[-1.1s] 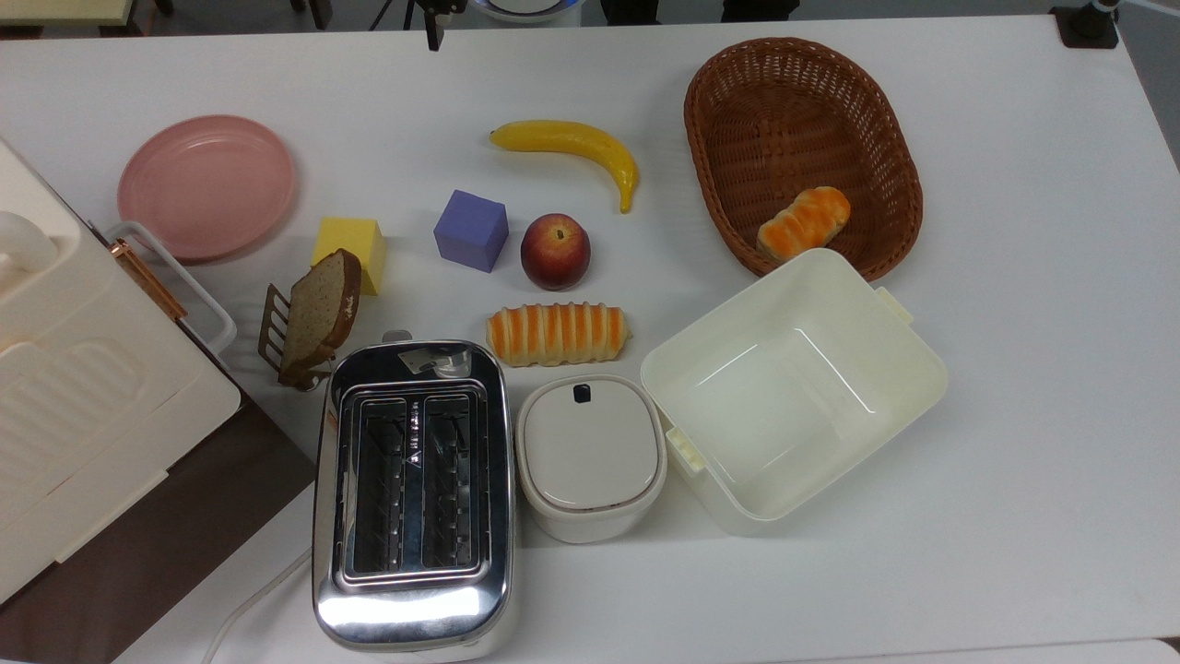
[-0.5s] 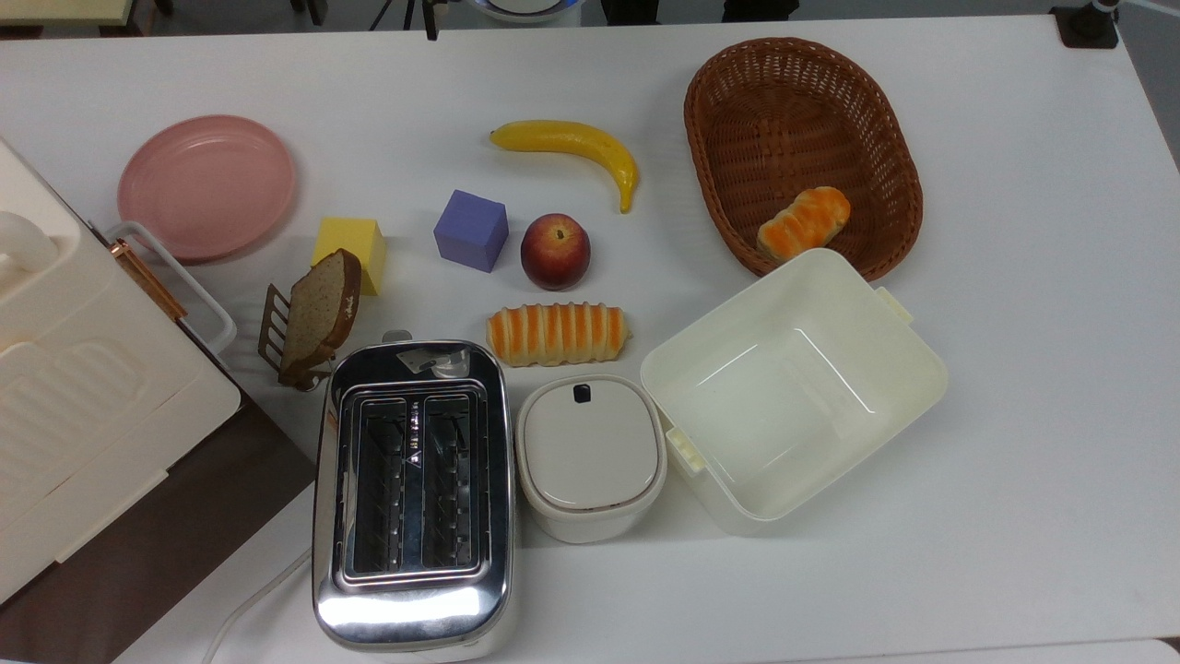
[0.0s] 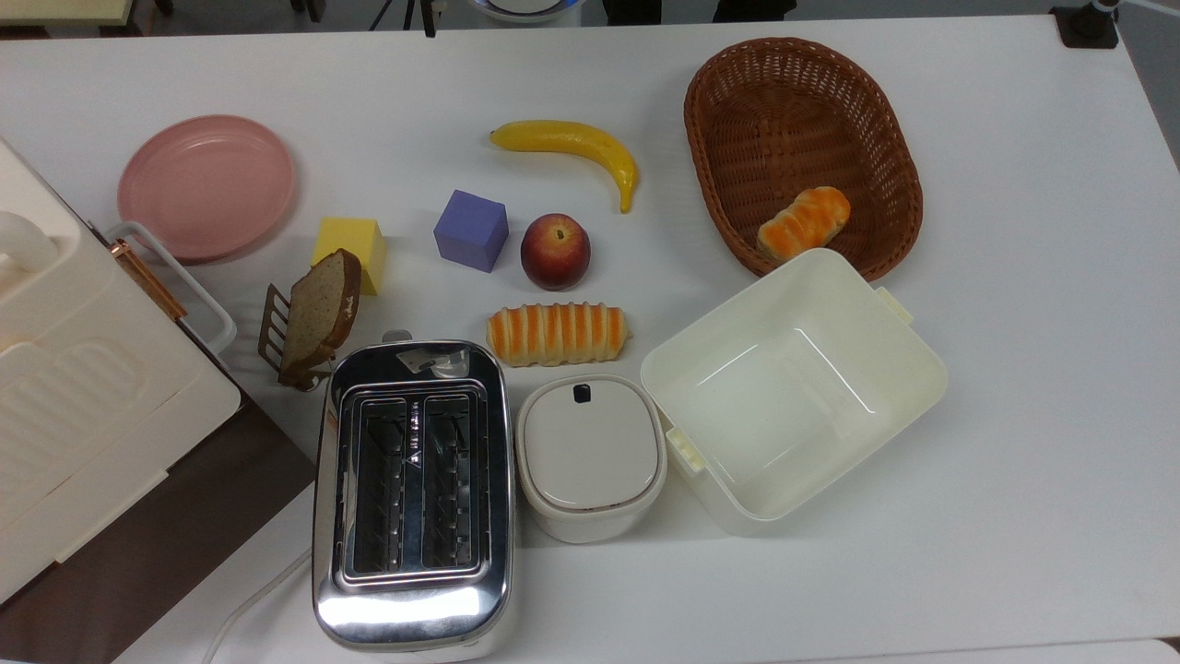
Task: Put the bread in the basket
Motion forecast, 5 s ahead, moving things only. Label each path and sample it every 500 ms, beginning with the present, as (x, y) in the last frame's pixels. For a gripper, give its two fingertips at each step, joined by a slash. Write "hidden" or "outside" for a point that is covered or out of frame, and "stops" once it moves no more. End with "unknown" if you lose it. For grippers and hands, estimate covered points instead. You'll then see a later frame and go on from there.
gripper: (322, 17)/(426, 32) (336, 10)/(437, 24) (401, 76)/(493, 101) (460, 135)/(528, 186) (485, 198)/(532, 259) (500, 230)/(541, 292) (519, 260)/(561, 321) (520, 276)/(562, 335) (523, 282)/(565, 341) stops

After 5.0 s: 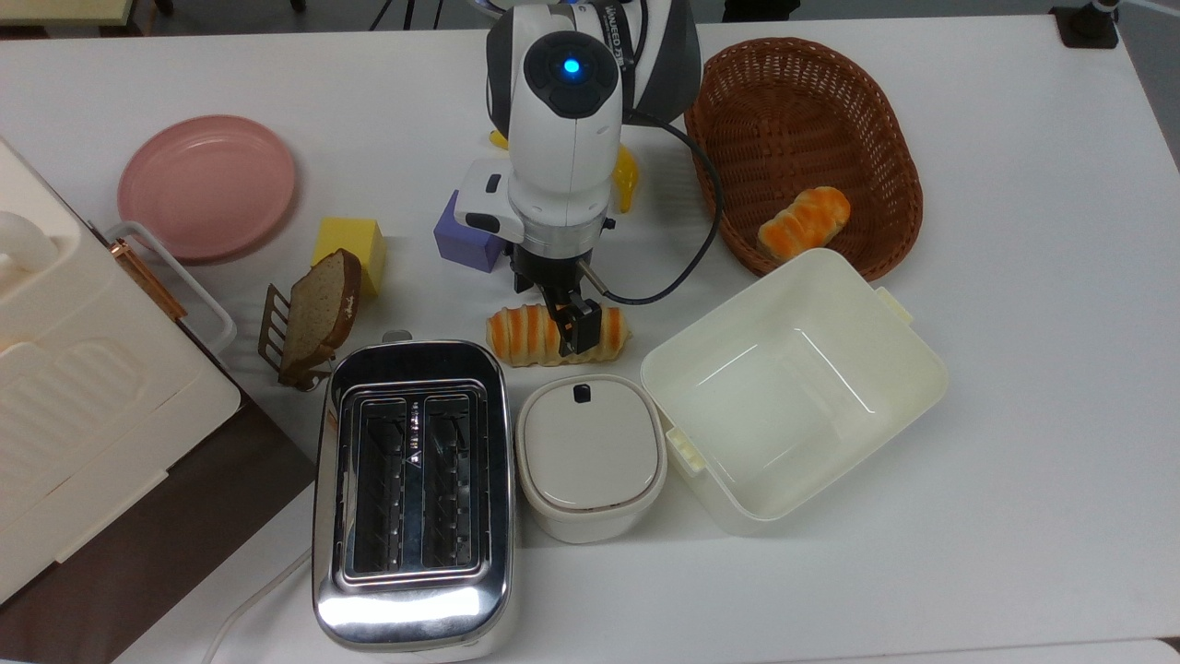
long striped bread roll: (557, 334) (555, 332) (554, 332) (539, 302) (612, 220) (754, 146) (801, 122) (782, 137) (737, 168) stops
gripper: (527, 289)/(568, 348) (538, 315)/(555, 340) (541, 322)/(552, 337) (525, 294)/(536, 309) (558, 187)/(576, 199) (734, 140)/(756, 146) (802, 112)/(823, 116) (779, 114)/(828, 124) (704, 110)/(785, 137) (406, 81)/(497, 126) (342, 35)/(443, 67)

